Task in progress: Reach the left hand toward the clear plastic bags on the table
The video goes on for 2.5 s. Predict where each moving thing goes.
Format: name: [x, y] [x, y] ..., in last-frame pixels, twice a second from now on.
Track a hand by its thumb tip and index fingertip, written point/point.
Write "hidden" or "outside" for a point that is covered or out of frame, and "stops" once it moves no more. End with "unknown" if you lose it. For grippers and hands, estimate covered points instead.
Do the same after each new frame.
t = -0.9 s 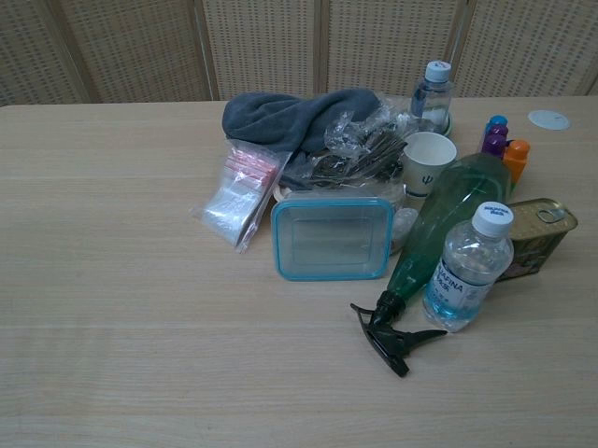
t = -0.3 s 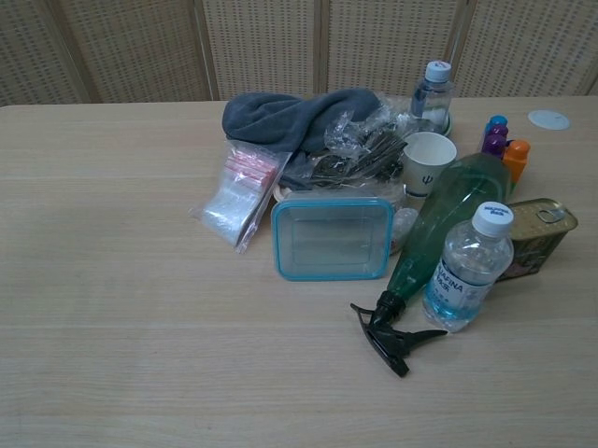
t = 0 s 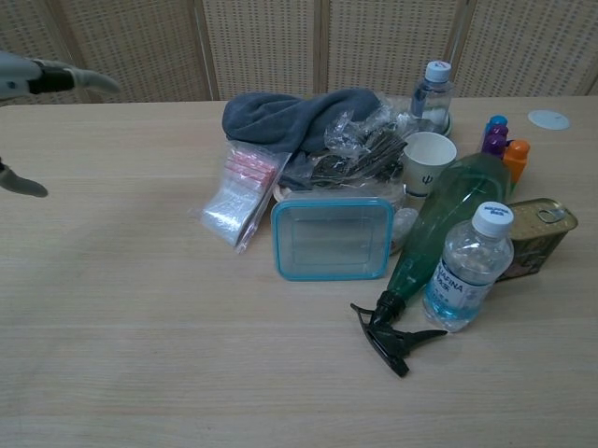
clear plastic zip bags: [242, 194] [243, 196] [241, 199] [232, 212] [215, 198] [200, 71]
five-fingered robot hand: [45, 193]/[119, 89] [144, 208]/[212, 126] [189, 219]/[252, 149] [205, 232]/[252, 179] [205, 212]/[225, 173] [192, 89]/[198, 39]

